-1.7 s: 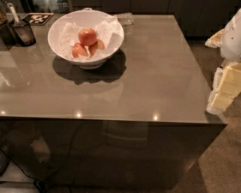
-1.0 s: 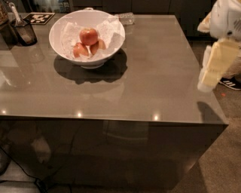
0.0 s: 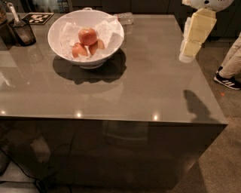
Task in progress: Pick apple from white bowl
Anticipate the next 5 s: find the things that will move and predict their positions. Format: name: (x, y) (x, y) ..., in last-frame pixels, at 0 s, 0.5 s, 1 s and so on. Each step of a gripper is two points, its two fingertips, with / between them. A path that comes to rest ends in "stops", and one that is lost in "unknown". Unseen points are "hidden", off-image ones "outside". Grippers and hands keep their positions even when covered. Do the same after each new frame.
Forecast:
robot gripper: (185, 60)/(183, 49) (164, 45)/(162, 34) (150, 35)/(148, 25) (138, 28)/(136, 19) (127, 21)/(125, 12) (115, 23)/(113, 14) (106, 26)/(104, 17) (101, 32)/(99, 22) (99, 38)/(97, 28) (98, 43)/(96, 32) (96, 46)/(94, 35)

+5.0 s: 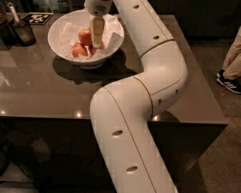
red apple: (88, 37) (88, 37) (88, 37) (88, 37) (88, 37) (88, 37) (88, 37) (88, 37) (88, 37) (87, 31) (86, 22)
robot gripper: (96, 46)/(94, 35) (95, 49)/(92, 38) (97, 50)/(94, 39) (100, 51)/(97, 40) (99, 52)/(96, 41) (99, 52)/(95, 42) (98, 53)/(95, 42) (97, 52)/(95, 43) (95, 49)/(94, 43) (95, 43)/(93, 37) (94, 34)/(92, 28)

